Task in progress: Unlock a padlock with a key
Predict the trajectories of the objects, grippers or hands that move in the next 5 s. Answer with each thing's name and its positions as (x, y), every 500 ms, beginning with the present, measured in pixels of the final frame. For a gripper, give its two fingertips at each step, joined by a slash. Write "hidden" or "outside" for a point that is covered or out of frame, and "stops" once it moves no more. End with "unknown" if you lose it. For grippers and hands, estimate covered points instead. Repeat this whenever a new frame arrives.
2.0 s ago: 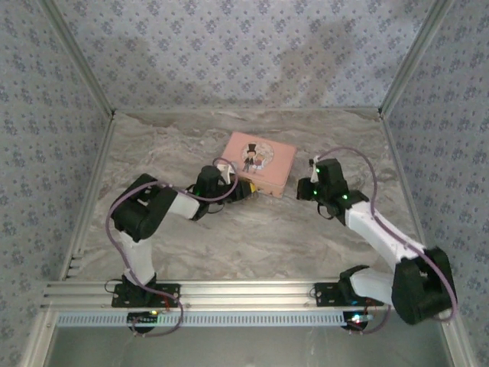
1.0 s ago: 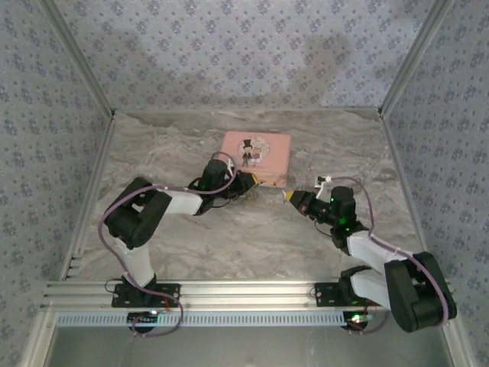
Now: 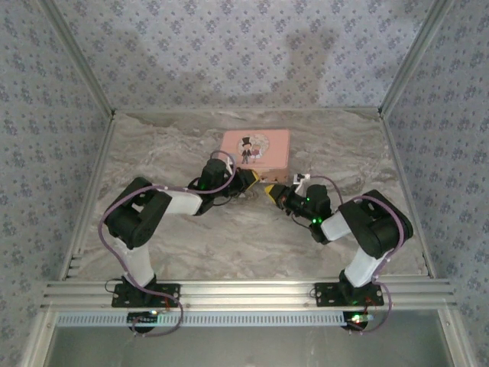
small silver key: (264, 189) (263, 187) (261, 184) (260, 184) (259, 183) (259, 183) (259, 182) (260, 181) (259, 181) (258, 180) (261, 184)
robot's right gripper: (266, 189)/(266, 189) (264, 189)/(264, 189) (263, 187)/(263, 187) (261, 187)/(261, 187) (261, 187)/(261, 187) (262, 185)/(262, 186) (263, 184)/(263, 185) (262, 182)/(262, 183) (260, 181)/(260, 181) stops

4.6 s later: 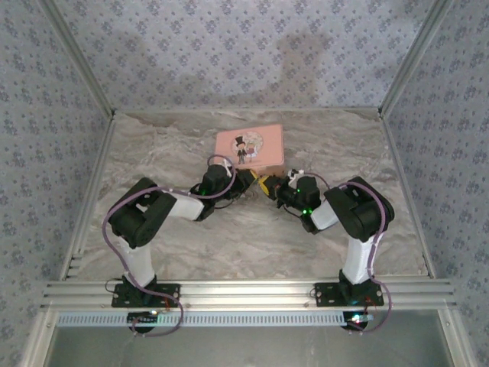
pink box with cartoon lid: (249, 152) (255, 158) (260, 164) (263, 167) (264, 169) stops
small blue padlock: (256, 178) (259, 184) (262, 190) (264, 192) stops
small silver key: (258, 180) (262, 186) (266, 191) (269, 194) (270, 196) hidden hidden hidden hidden hidden hidden
robot's left gripper: (256, 175)/(257, 174) (256, 175)/(256, 174) (260, 186)/(261, 185) (262, 189)/(263, 188) (263, 188)/(264, 187) (262, 191)/(263, 190) stops
robot's right gripper: (260, 180)/(260, 181) (259, 180)/(259, 181) (265, 190)/(266, 195) (276, 198)/(280, 202) (272, 206)/(279, 205) (262, 204)/(273, 201) (259, 201)/(267, 198) (258, 201)/(266, 197) (259, 200)/(266, 197) (262, 199)/(262, 199) (260, 201)/(261, 200)

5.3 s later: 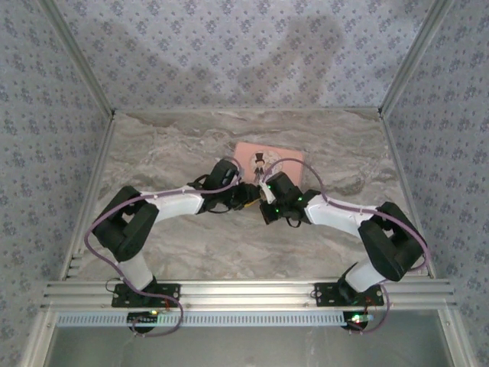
robot's left gripper: (255, 198)/(261, 194) (249, 194)/(256, 190) (237, 189)/(246, 184) (228, 181)/(238, 176) (226, 179)/(237, 174) (226, 180)/(237, 175) (226, 179)/(236, 174) (223, 177)/(233, 172) stops
robot's right gripper: (263, 209)/(264, 209) (264, 210)/(266, 209) (266, 206)/(274, 203) (278, 194)/(287, 193) (273, 198)/(284, 195) (266, 205)/(278, 203) (268, 201)/(273, 200) (271, 204)/(272, 204) (268, 209)/(268, 209) (264, 207)/(264, 207) (262, 211)/(262, 211)

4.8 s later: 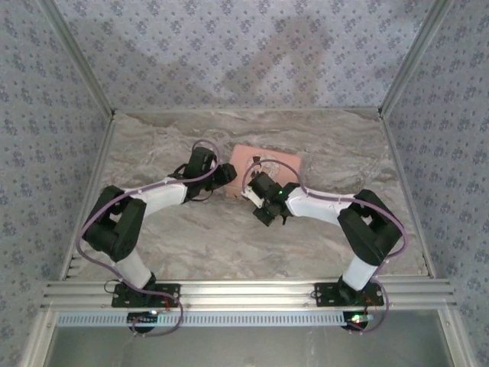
robot's right gripper: (262, 211)/(263, 210) (261, 212)/(261, 212) (259, 213)/(260, 213) (258, 214)/(259, 213) (257, 214)/(258, 213) (249, 215)/(255, 210) (252, 213)/(262, 208) (250, 212)/(262, 209) (252, 213)/(263, 211) (255, 212)/(255, 212) (264, 216)/(264, 216)

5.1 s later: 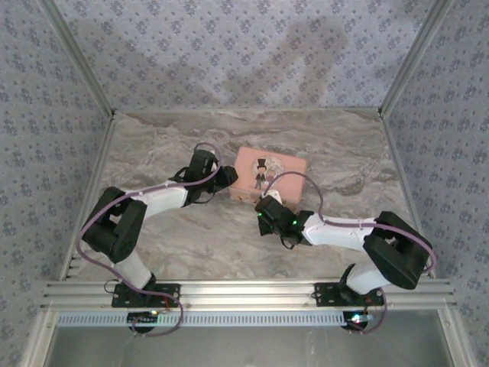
small blue padlock: hidden (264, 203) hidden hidden hidden (261, 201) hidden (265, 199) (284, 201) (304, 204) (319, 206)
robot's left gripper: (230, 175)/(235, 172) (230, 175)/(235, 172) (229, 175)/(235, 172) (229, 175)/(234, 171) (228, 174)/(234, 171) (228, 174)/(234, 171) (224, 176)/(230, 171) (205, 176)/(214, 170) (192, 192)/(205, 185) (185, 198)/(205, 188) (182, 198)/(203, 188)
robot's right gripper: (265, 217)/(266, 217) (265, 215)/(276, 212) (264, 214)/(275, 211) (268, 207)/(268, 207) (271, 209)/(271, 208) (266, 206)/(266, 205) (254, 203)/(255, 202) (275, 198)/(275, 198) (321, 190)/(322, 190) (328, 203)/(329, 203) (329, 198)/(339, 205)

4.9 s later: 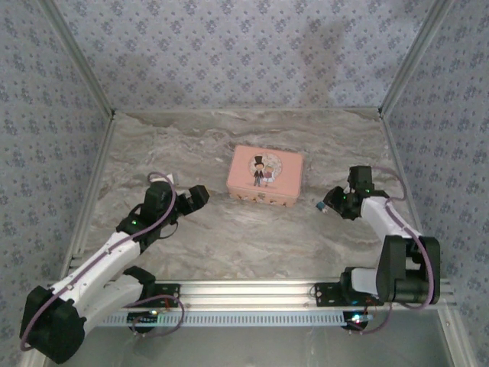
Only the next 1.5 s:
robot's left gripper: (183, 198)/(204, 188) (159, 175)/(186, 167) (133, 182)/(160, 177) (136, 181)/(161, 177)
robot's right gripper: (327, 200)/(336, 206) (342, 171)/(367, 185) (334, 179)/(362, 182) (333, 175)/(360, 178)

